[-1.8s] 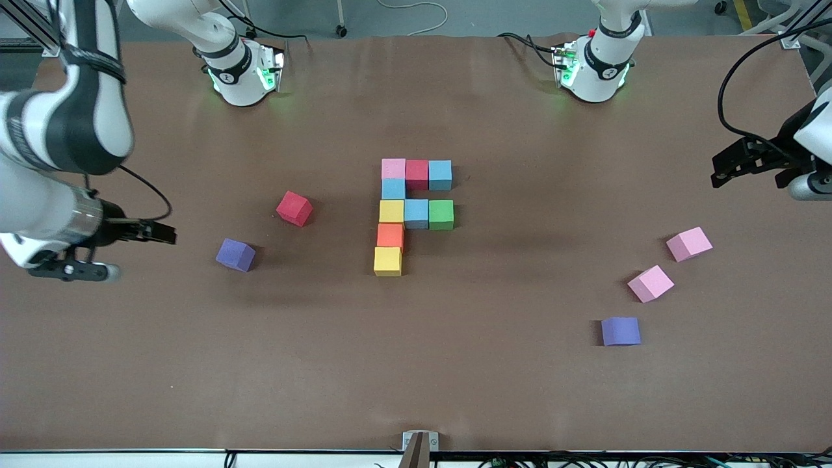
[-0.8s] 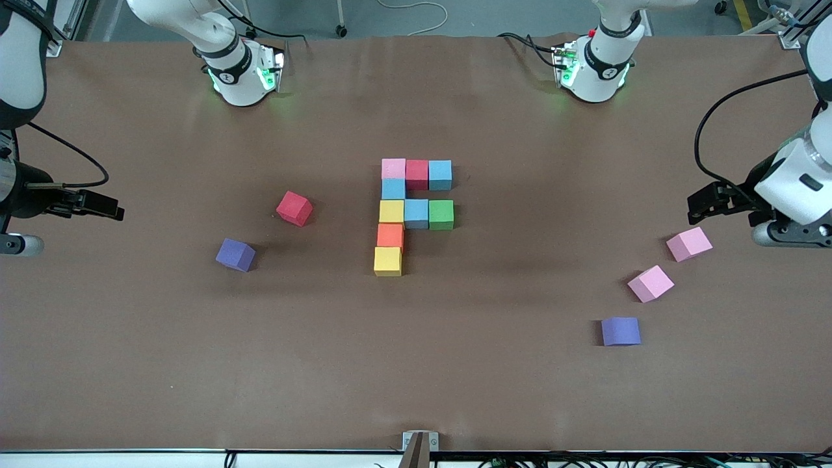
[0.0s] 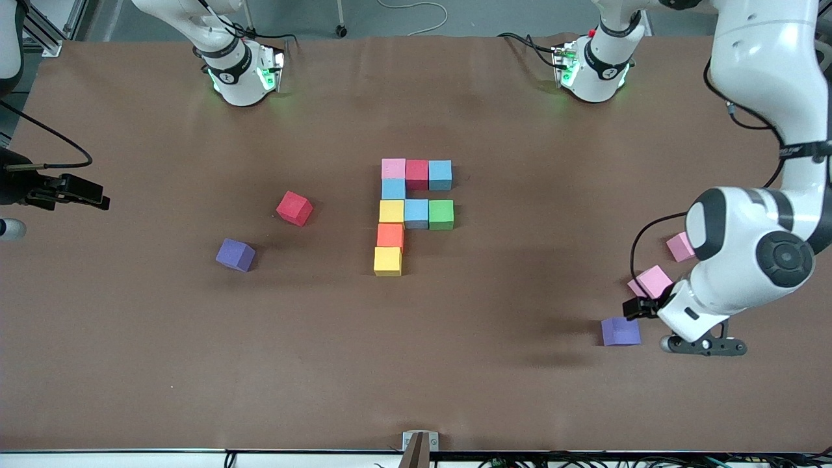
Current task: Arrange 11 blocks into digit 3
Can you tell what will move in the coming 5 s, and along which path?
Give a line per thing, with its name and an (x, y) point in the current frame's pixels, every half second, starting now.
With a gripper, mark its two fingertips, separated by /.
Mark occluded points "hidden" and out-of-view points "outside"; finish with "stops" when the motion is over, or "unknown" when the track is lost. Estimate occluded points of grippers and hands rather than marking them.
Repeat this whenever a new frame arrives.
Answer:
purple block: (620, 331) (620, 331) (620, 331) (619, 331) (619, 330) (617, 330) (592, 322) (526, 301) (474, 279) (441, 267) (432, 271)
robot's left gripper: (630, 317)/(673, 319) (612, 336)/(651, 339) (611, 340)/(647, 343) (604, 341)/(635, 341) (608, 339)/(638, 338) (609, 337)/(631, 336) (589, 333)/(611, 329) (525, 314)/(543, 300) (471, 289)/(484, 271) (441, 275)/(445, 254) (438, 282)/(437, 261)
robot's right gripper: (56, 205)/(106, 205) (56, 205)/(106, 204) (51, 201)/(102, 201) (43, 197)/(95, 196) (31, 196)/(87, 196) (34, 197)/(89, 196) (33, 196)/(88, 196) (15, 194)/(74, 193) (45, 177)/(101, 174) stops

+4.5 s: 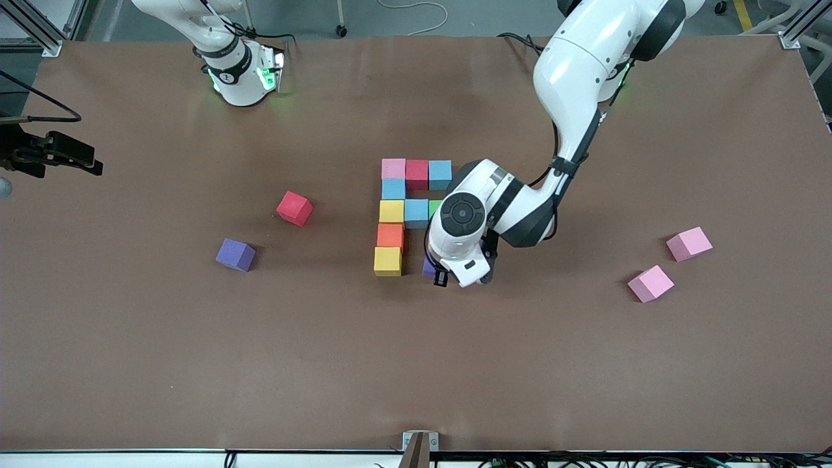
purple block: (438, 266) (431, 272) (423, 274) (418, 269) (417, 266) stops
robot's left gripper: (440, 275)/(444, 254) (438, 283)/(436, 262) (428, 283)/(426, 263) (423, 277)/(422, 257) (422, 276)/(421, 256) (421, 275)/(420, 255) (418, 272)/(418, 252) (418, 272)/(418, 253) (418, 274)/(419, 250) (417, 278)/(420, 244) (467, 275)/(480, 238)
robot's right gripper: (46, 172)/(100, 170) (46, 173)/(99, 170) (38, 164)/(93, 161) (38, 139)/(93, 136) stops

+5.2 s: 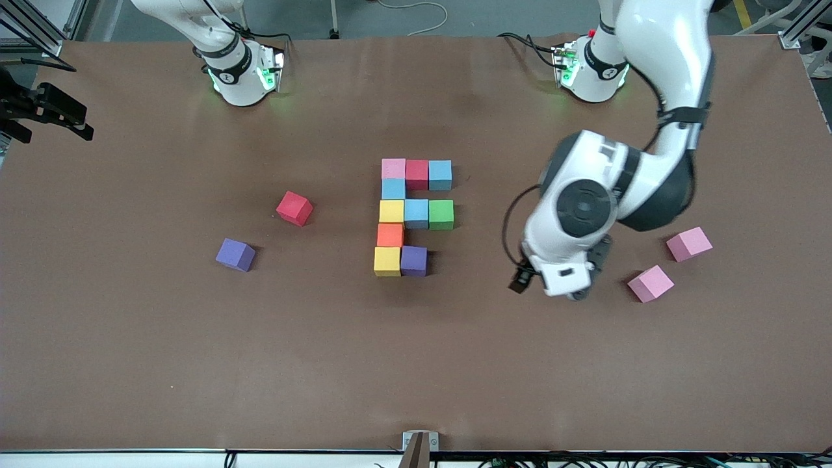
pink block: (650, 283) (650, 283) (650, 283) (650, 283) (649, 283) (621, 286) (559, 283) (504, 272) (465, 263) (456, 267) (447, 268)
robot's left gripper: (520, 280)/(539, 244) (603, 285)/(628, 257) (639, 289)/(664, 266) (649, 296)/(675, 275) (650, 293)/(669, 277) (624, 299)/(636, 286) (558, 296)/(565, 278) (509, 282)/(510, 262) (467, 272)/(467, 252) (461, 279)/(460, 260) (450, 276)/(449, 256)

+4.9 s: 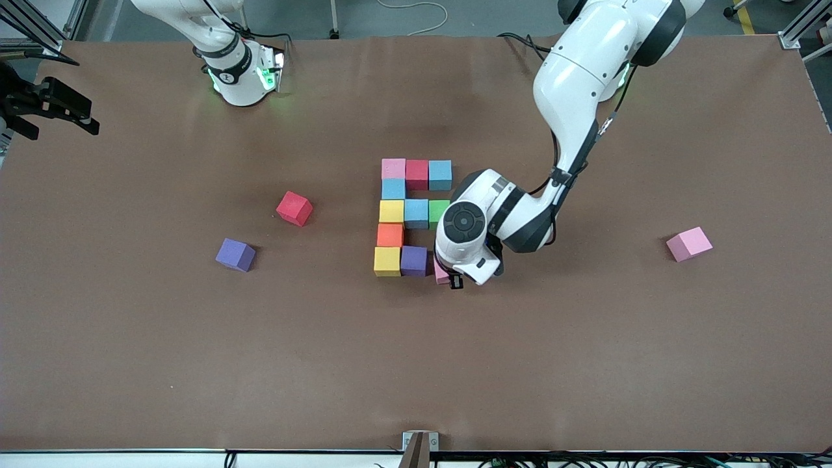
robot's left gripper: (452, 277)/(451, 258) (448, 273)/(446, 254) (446, 273)/(445, 254) (444, 272)/(442, 253) (441, 270)/(440, 251) (444, 283)/(443, 249) (473, 277)/(487, 240) (539, 271)/(579, 248) (666, 231)/(724, 222) (695, 167)/(756, 162) (725, 140)/(784, 135)

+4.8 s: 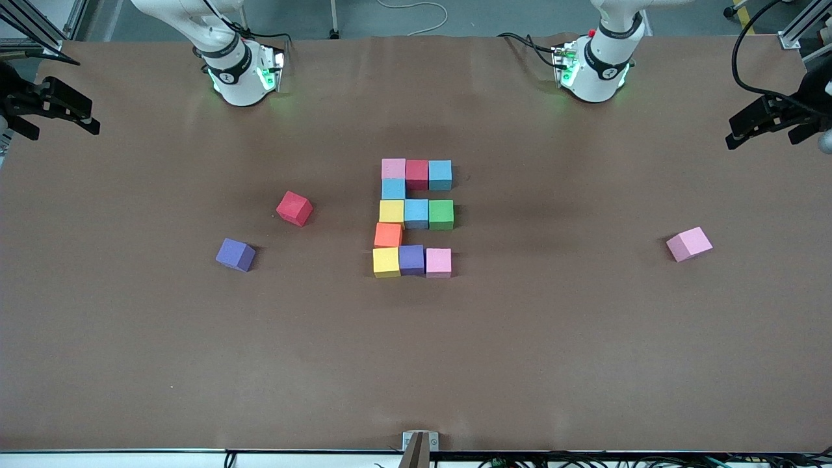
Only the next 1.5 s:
robot's left gripper: (728, 146)/(786, 141) (720, 140)/(779, 136) (704, 142)/(761, 139) (703, 140)/(760, 138)

